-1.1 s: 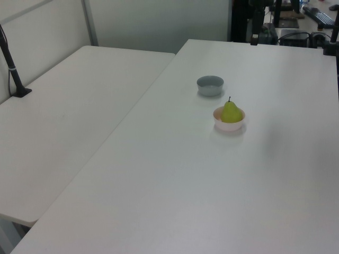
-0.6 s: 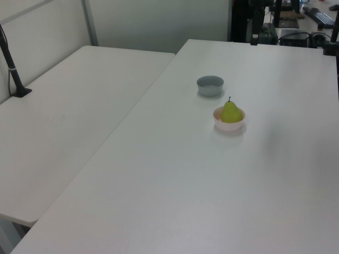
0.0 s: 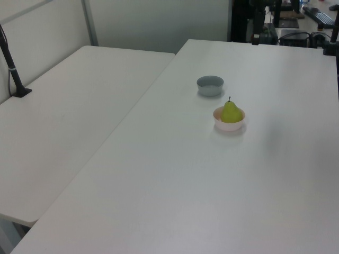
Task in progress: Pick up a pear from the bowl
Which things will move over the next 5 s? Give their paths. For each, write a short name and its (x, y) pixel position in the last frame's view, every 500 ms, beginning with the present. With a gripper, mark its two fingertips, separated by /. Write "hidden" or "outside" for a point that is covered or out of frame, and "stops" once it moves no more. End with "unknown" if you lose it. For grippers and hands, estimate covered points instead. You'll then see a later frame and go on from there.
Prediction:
green pear: (231, 114) (231, 114) (231, 114) (231, 114) (231, 114) (231, 115) (231, 113) (232, 101) (237, 78) (243, 58) (250, 46)
gripper: (256, 37)/(255, 45) (254, 37)/(259, 46) (246, 52)/(250, 63) (238, 79)/(239, 90) (232, 96)/(231, 108) (229, 109)/(229, 117) (228, 109)/(228, 116) (230, 98)/(230, 105) (235, 71)/(234, 77) (239, 53)/(238, 58) (250, 40)/(249, 45)

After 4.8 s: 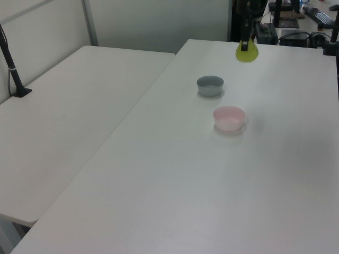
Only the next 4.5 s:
green pear: (247, 50) (253, 41) (250, 57) (248, 71) stops
gripper: (244, 46)/(244, 51) (251, 36)/(251, 42) (249, 53)/(248, 58) (248, 67)/(246, 73) (247, 68)/(245, 74) (247, 60)/(245, 70) (249, 47)/(246, 56) (257, 36)/(249, 43) (265, 29)/(257, 35) (250, 34)/(246, 43)

